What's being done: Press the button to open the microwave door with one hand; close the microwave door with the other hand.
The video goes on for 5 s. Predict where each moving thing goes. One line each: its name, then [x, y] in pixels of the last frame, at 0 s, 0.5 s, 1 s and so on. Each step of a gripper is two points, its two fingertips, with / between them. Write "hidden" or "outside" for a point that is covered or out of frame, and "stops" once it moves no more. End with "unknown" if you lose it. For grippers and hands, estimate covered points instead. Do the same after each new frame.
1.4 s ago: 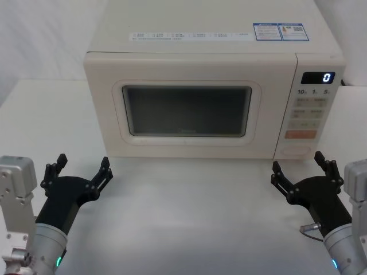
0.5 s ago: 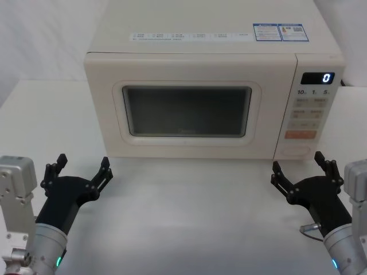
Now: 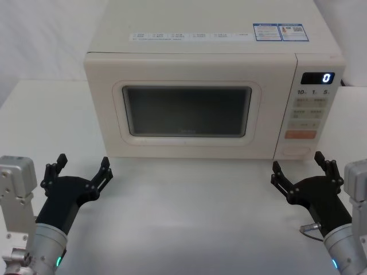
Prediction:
robot's right gripper: [278, 158]/[318, 150] [283, 157]/[313, 151] [293, 156]/[304, 154] [299, 157]/[300, 156] [299, 157]/[300, 156] [299, 157]/[300, 156] [309, 156]/[310, 156] [307, 154]/[308, 154] [301, 155]/[302, 155] [301, 150]/[302, 150] [297, 148]/[298, 148]

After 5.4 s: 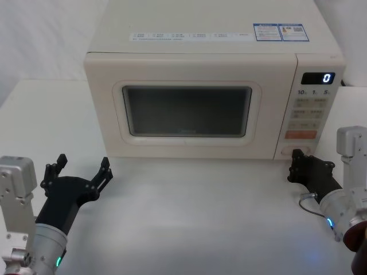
cream microwave door with window: [189, 107] [189, 107] [189, 107] [188, 107] [181, 122] [154, 153] [126, 166] [120, 167] [115, 167] stops
robot's right gripper: [297, 148]/[298, 147] [299, 145]/[300, 145] [301, 143]/[302, 143] [298, 142]/[299, 142] [293, 141]/[294, 141] [295, 139]/[296, 139] [297, 146]/[298, 146] [297, 150]/[298, 150] [296, 145]/[297, 145] [328, 122]/[329, 122] [353, 119]/[354, 118]

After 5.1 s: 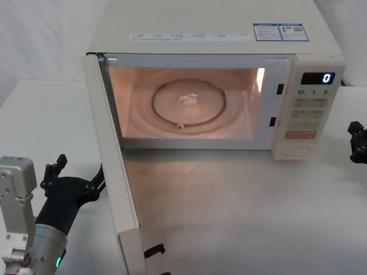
robot's left gripper: [65, 156]/[104, 158] [65, 156]/[104, 158] [65, 156]/[104, 158] [65, 156]/[104, 158] [65, 156]/[104, 158] [65, 156]/[104, 158] [66, 156]/[103, 158] [75, 156]/[94, 157] [82, 159]/[84, 159] [84, 159]/[85, 159] [66, 153]/[67, 153]
robot's right gripper: [354, 120]/[355, 120] [354, 122]/[355, 122] [347, 121]/[359, 119] [338, 122]/[366, 117] [335, 123]/outside stops

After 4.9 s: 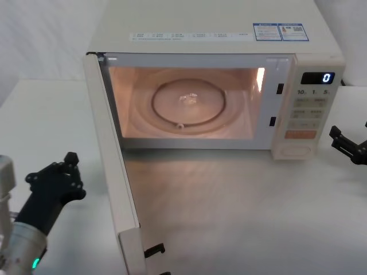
cream microwave door with window: [115, 167] [116, 167] [125, 165] [144, 158] [174, 142] [185, 126] [187, 120] [188, 115] [189, 111] [189, 109] [189, 107]
robot's left gripper: [72, 154]/[73, 154] [65, 155]/[66, 155] [97, 160]/[98, 161] [142, 150]/[143, 150] [201, 128]/[202, 129] [234, 113]/[235, 113] [249, 101]/[250, 102] [275, 91]/[276, 91] [288, 80]/[289, 81] [285, 75]/[286, 75] [281, 75]/[282, 76]

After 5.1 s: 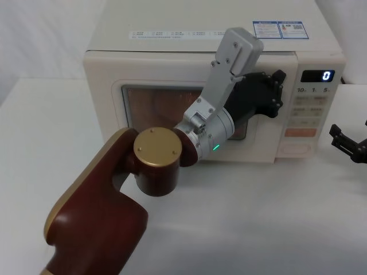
robot's left gripper: [281, 75]/[282, 75] [278, 74]/[279, 74] [274, 73]/[275, 74] [292, 79]/[293, 79] [276, 103]/[277, 104] [200, 132]/[201, 132] [113, 139]/[114, 139] [71, 148]/[72, 148] [64, 157]/[65, 157] stops

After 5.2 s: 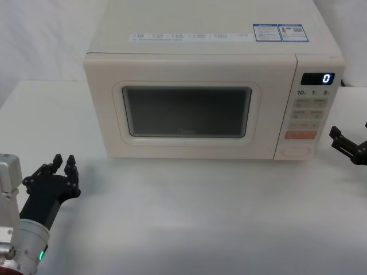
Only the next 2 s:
robot's left gripper: [61, 156]/[69, 157] [52, 154]/[79, 156] [46, 155]/[85, 157] stops

